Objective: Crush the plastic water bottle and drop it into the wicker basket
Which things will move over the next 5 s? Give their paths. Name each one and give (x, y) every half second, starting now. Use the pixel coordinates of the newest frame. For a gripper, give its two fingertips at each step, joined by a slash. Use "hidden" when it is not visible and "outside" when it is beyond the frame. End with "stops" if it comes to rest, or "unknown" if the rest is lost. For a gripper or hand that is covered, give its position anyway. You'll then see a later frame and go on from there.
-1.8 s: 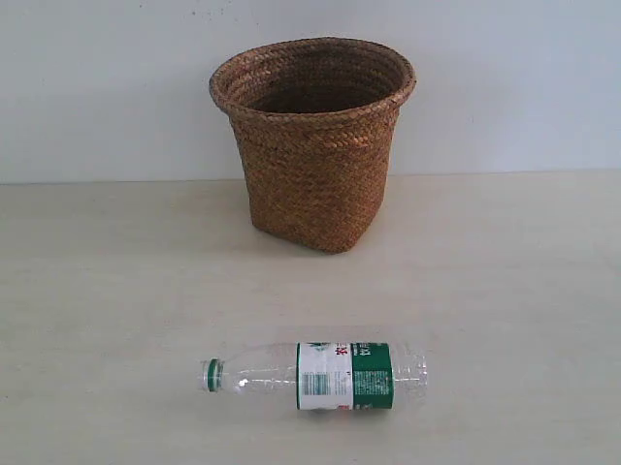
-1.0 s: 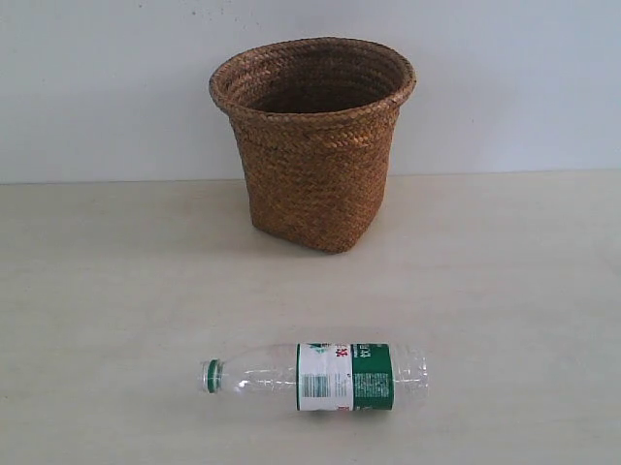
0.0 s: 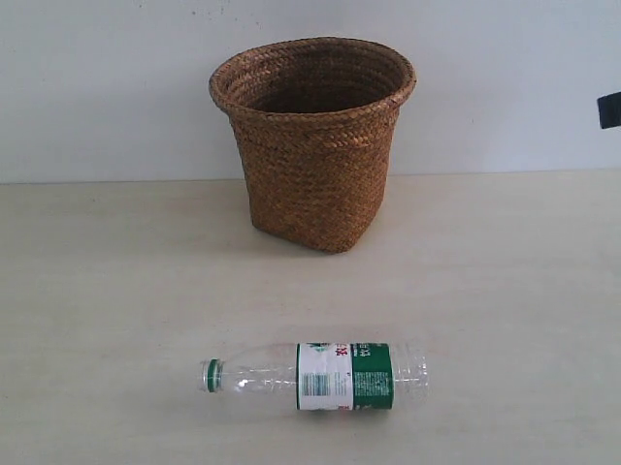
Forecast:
clear plastic water bottle: (316, 376) (316, 376) (316, 376) (316, 376) (318, 379) (321, 367) (318, 359) (315, 351) (312, 349) stops
robot's left gripper: outside (102, 223)/(104, 226) (203, 292)/(197, 354) (230, 329)/(218, 392) (230, 343)/(218, 402) (232, 366)/(225, 396) (220, 381)/(220, 409) (219, 378)/(222, 405) (221, 372)/(224, 398) stops
robot's right gripper: outside (485, 204)/(486, 204) (379, 300)/(379, 299) (377, 314)/(377, 314) (376, 310)/(376, 310) (376, 309)/(376, 309) (357, 278)/(357, 278) (324, 318)/(324, 318) (329, 313)/(329, 313) (331, 344)/(331, 344) (333, 365)/(333, 365)

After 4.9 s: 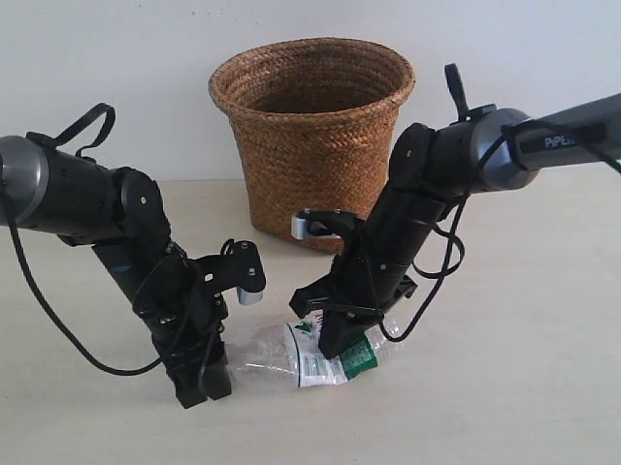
clear plastic water bottle: (309, 354) (313, 348) (318, 342) (316, 342) (314, 343) (312, 346) (317, 348) (321, 347) (322, 343) (322, 342) (318, 336)
robot's left gripper: (219, 369)/(222, 395) (224, 364)/(227, 391) (229, 356)/(229, 384) (229, 356)/(230, 383) (227, 357)/(227, 385) (227, 357)/(227, 385) (226, 358)/(226, 386) (233, 357)/(234, 384) stops
robot's right gripper: (332, 358)/(333, 358) (336, 353)/(336, 353) (298, 300)/(298, 299) (286, 319)/(287, 319) (283, 339)/(283, 339) (292, 345)/(292, 345) (296, 345)/(296, 345) (300, 320)/(300, 320) (282, 305)/(282, 305) (280, 325)/(280, 324) (294, 370)/(294, 370)

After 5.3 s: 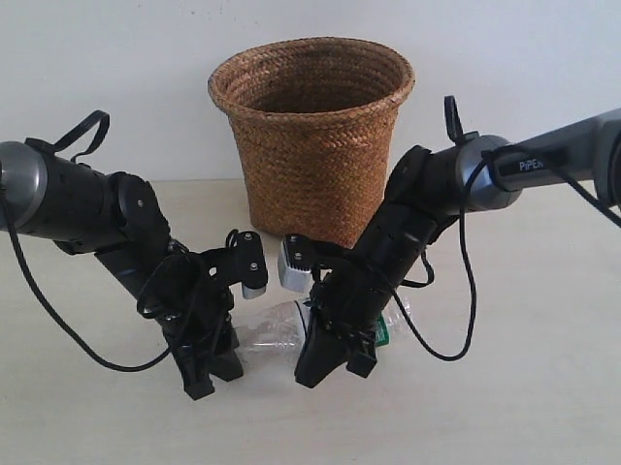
clear plastic water bottle: (313, 327) (322, 343) (323, 353) (321, 357) (324, 360) (326, 362) (326, 362) (326, 362) (326, 359) (327, 353) (327, 348)
robot's right gripper: (300, 372)/(300, 372) (316, 307)/(316, 307) (313, 328)/(314, 328) (317, 342)/(317, 341) (329, 361)/(329, 360) (331, 345)/(331, 344) (335, 268)/(335, 268) (348, 347)/(348, 347) (346, 373)/(346, 373) (339, 321)/(339, 321) (394, 240)/(394, 240)

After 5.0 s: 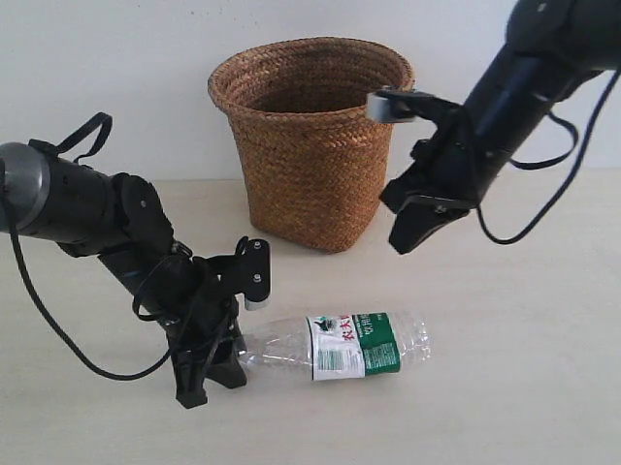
clear plastic water bottle: (327, 348) (333, 295) (325, 12) (322, 131) hidden hidden hidden hidden hidden hidden hidden
robot's left gripper: (239, 355)/(238, 382) (232, 302)/(229, 332) (230, 4)/(269, 68) (227, 21)/(274, 82) (185, 144)/(187, 147) (106, 206)/(109, 207) (48, 252)/(52, 254) outside outside outside outside
robot's right gripper: (394, 240)/(394, 240) (545, 279)/(545, 279) (561, 259)/(562, 258) (552, 257)/(552, 257) (538, 240)/(539, 240) (603, 249)/(604, 249) outside outside outside stops

